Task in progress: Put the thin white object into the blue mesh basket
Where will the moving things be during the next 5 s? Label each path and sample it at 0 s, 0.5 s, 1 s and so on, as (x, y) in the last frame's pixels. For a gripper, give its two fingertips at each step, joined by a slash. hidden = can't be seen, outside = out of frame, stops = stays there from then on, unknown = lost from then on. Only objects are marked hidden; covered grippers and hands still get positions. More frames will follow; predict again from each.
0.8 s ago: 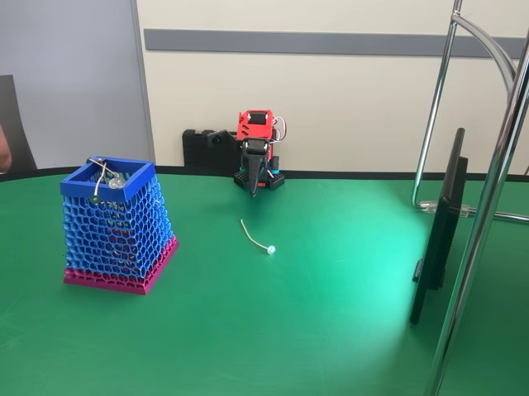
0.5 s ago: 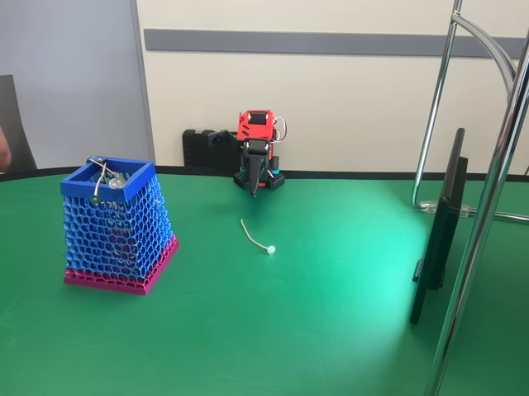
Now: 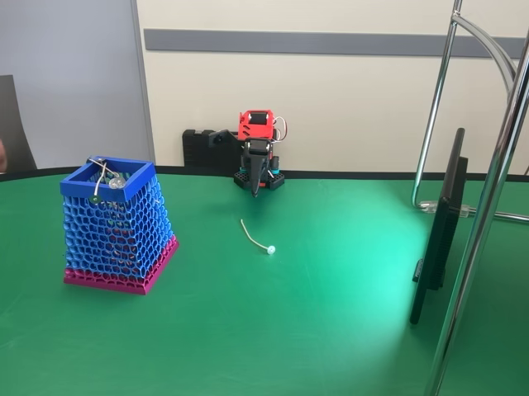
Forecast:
gripper: (255, 199)/(255, 199) (255, 199)/(255, 199) (255, 201)/(255, 201) (256, 204)/(256, 204) (256, 201)/(256, 201) (265, 209)/(265, 209) (266, 227)/(265, 227) (268, 240)/(259, 244) (271, 246)/(262, 250) (271, 250)/(264, 253) (271, 251)/(268, 252)

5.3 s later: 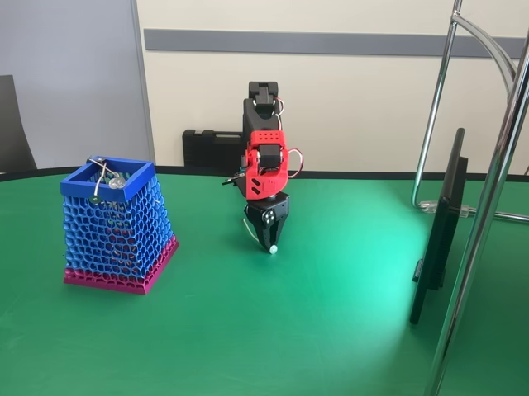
thin white wire with round clear head: (260, 239) (235, 198) (211, 157) (180, 124) (134, 127) (114, 155) (106, 176) stops
gripper: (271, 250)/(270, 251) (276, 234)/(275, 234) (246, 161)/(246, 161) (205, 107)/(204, 106) (142, 114)/(142, 114) (111, 146)/(108, 144) (110, 139)/(97, 122) (172, 151)/(168, 143) (229, 170)/(229, 170) (247, 193)/(247, 193) (252, 198)/(252, 198)

